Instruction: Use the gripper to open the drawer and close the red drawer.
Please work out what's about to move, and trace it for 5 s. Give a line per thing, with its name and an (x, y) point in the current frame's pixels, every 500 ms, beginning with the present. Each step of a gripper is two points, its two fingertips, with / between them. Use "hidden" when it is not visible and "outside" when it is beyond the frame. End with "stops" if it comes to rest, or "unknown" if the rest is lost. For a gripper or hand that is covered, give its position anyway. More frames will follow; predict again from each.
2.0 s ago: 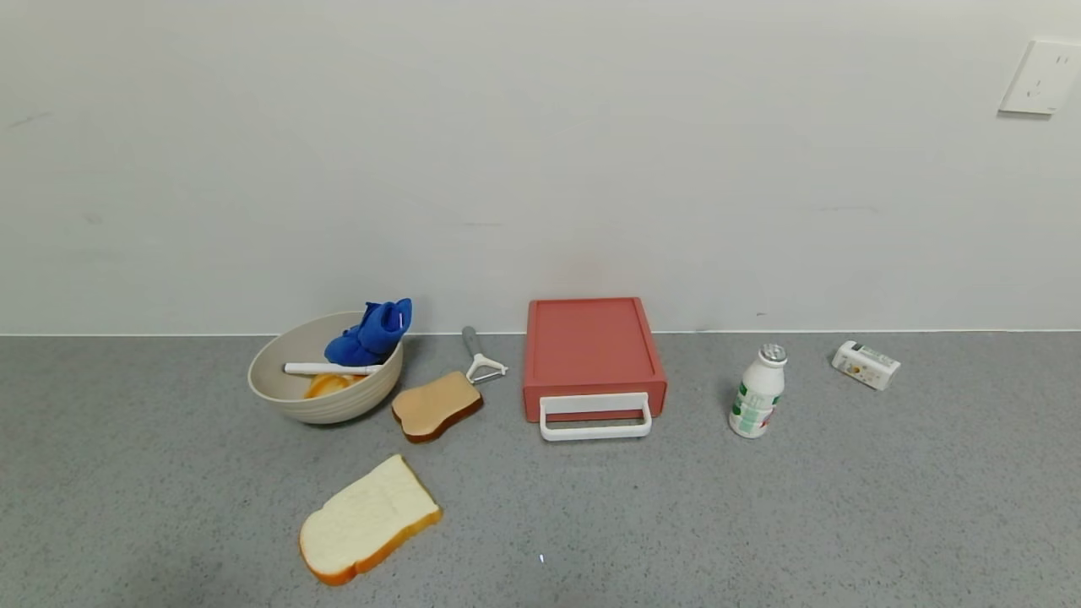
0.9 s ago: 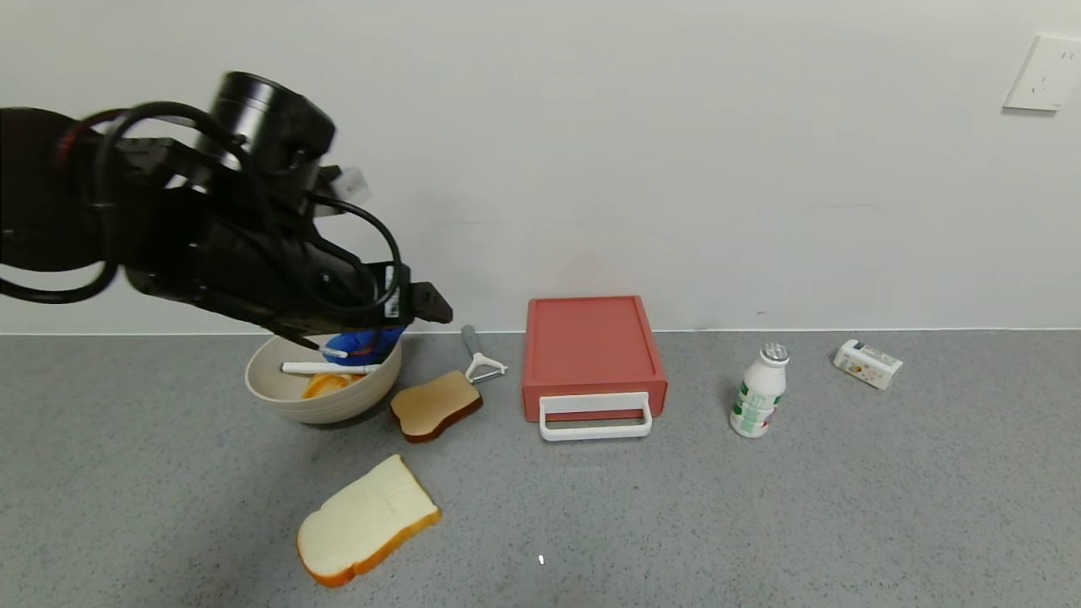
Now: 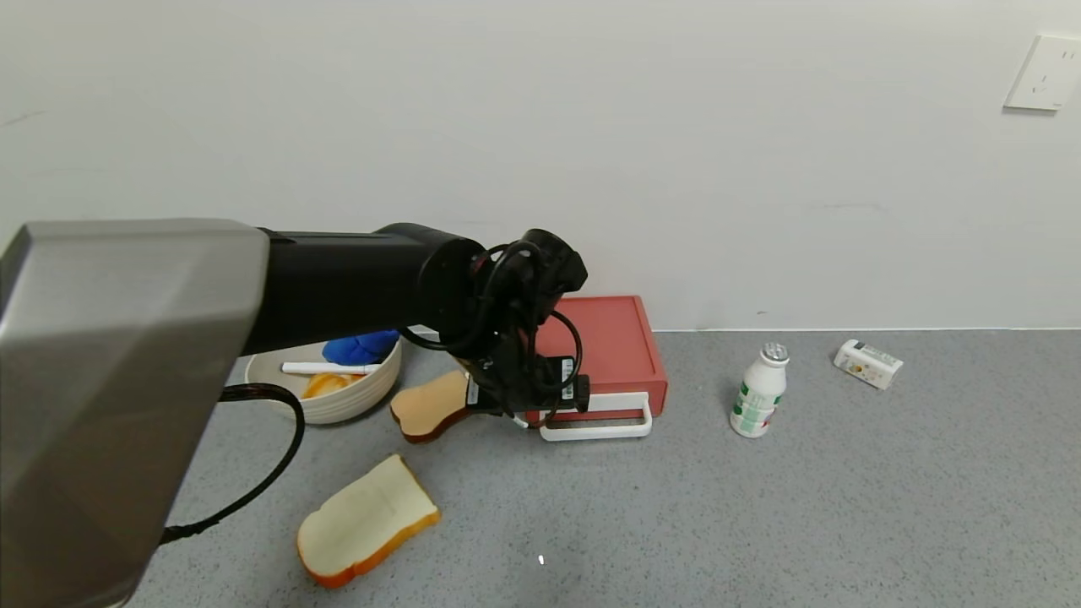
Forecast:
red drawer with white handle: (593, 375) (593, 375) (593, 375) (593, 381) (594, 386) (595, 397) (598, 419) (600, 440) (603, 458) (605, 478) (605, 481)
robot's left gripper: (501, 413)/(580, 410) (515, 426)/(589, 423) (520, 424)/(590, 420) (520, 427)/(589, 424) (519, 448)/(589, 444) (518, 475)/(592, 474) (516, 510)/(596, 512) (514, 535)/(599, 537) (508, 549)/(596, 553) (503, 576)/(595, 582) (508, 556)/(603, 559)

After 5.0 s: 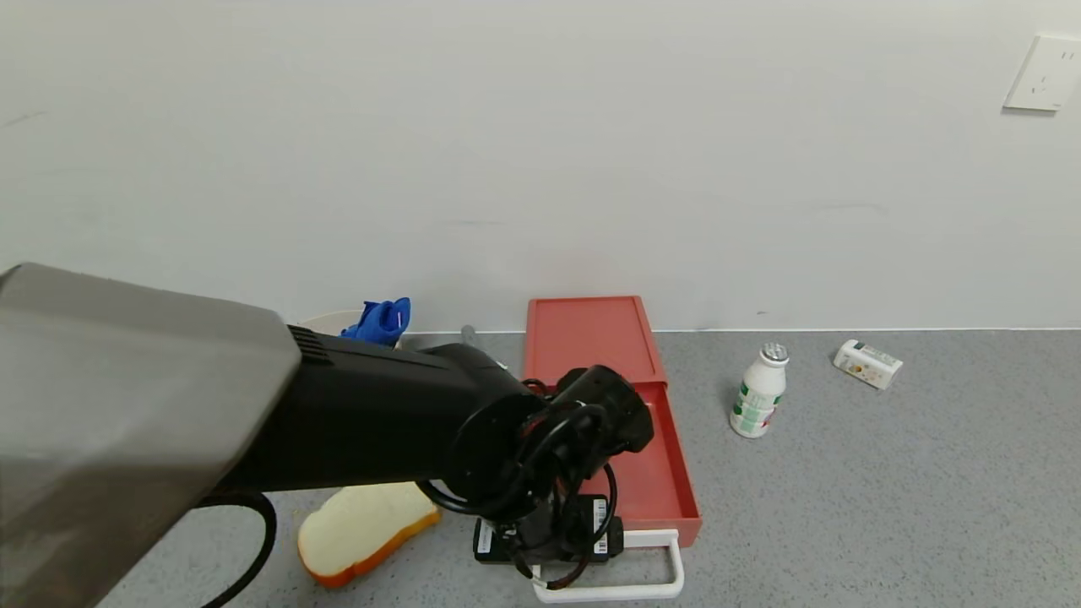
robot's left gripper: (508, 556)/(603, 559) (486, 486)/(588, 494) (422, 374)/(499, 378) (394, 346)/(457, 362) (387, 347)/(450, 363) (388, 347)/(451, 362) (416, 364)/(503, 369) (459, 433)/(563, 423) (505, 515)/(613, 509) (519, 605)/outside outside

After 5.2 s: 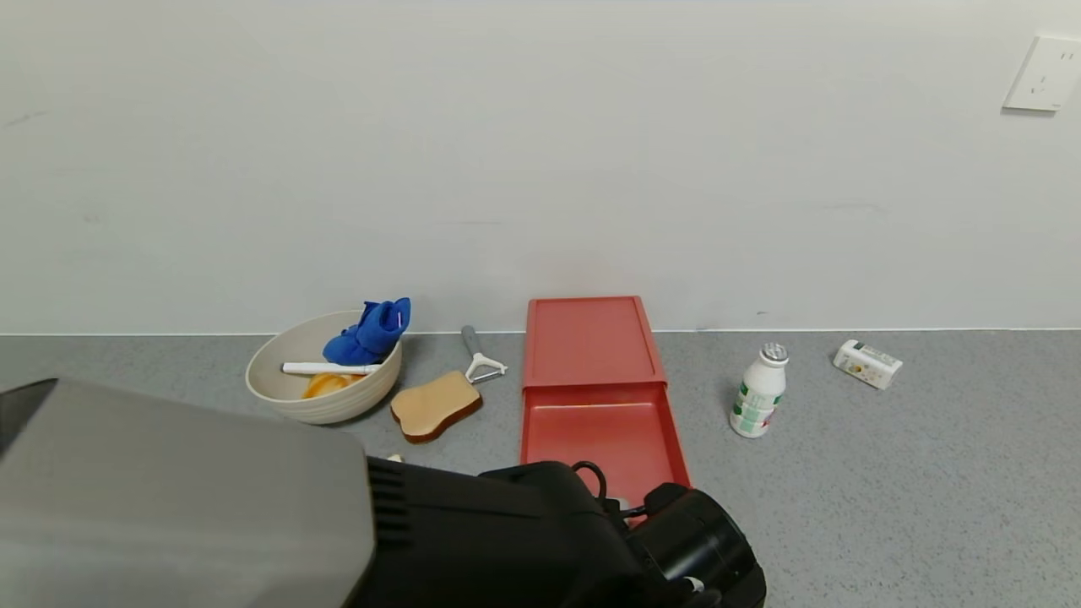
red drawer with white handle: (605, 481) (605, 481) (604, 480) (603, 469) (602, 455) (599, 431) (597, 411) (596, 397) (594, 384) (593, 375) (593, 375)
robot's left gripper: outside outside outside (558, 606)/outside (557, 586)/(651, 588) (558, 537)/(646, 539) (555, 507)/(639, 509) (552, 482)/(632, 483) (549, 460)/(625, 461) (544, 444)/(617, 446) (537, 443)/(610, 446)

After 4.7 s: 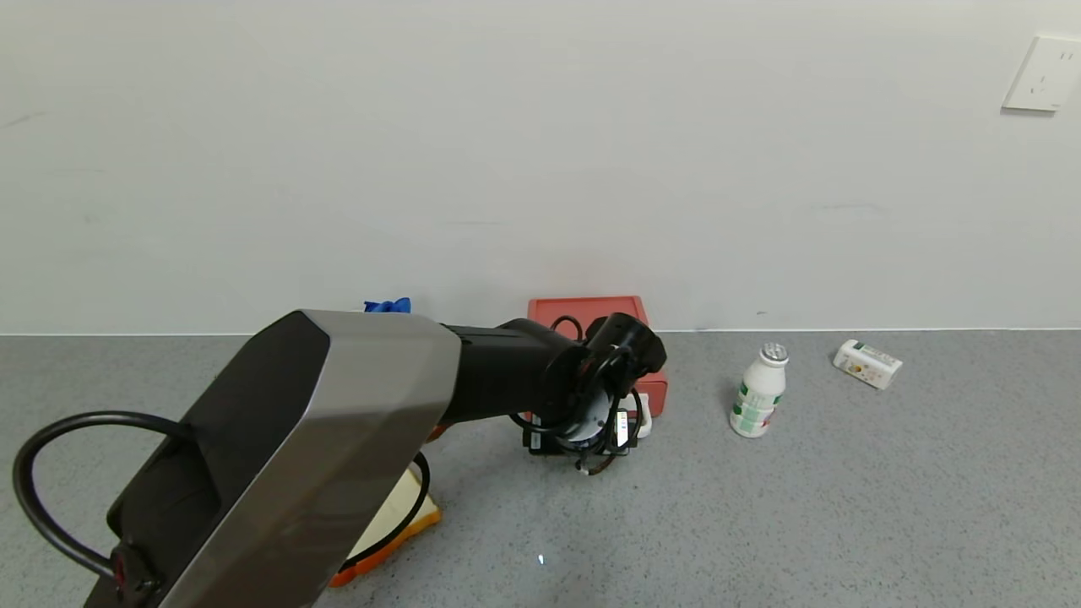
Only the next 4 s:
robot's left gripper: (543, 442)/(615, 444) (528, 445)/(604, 450) (475, 364)/(562, 373) (379, 295)/(455, 310) (266, 320)/(342, 354) (106, 394)/(199, 463) outside outside outside

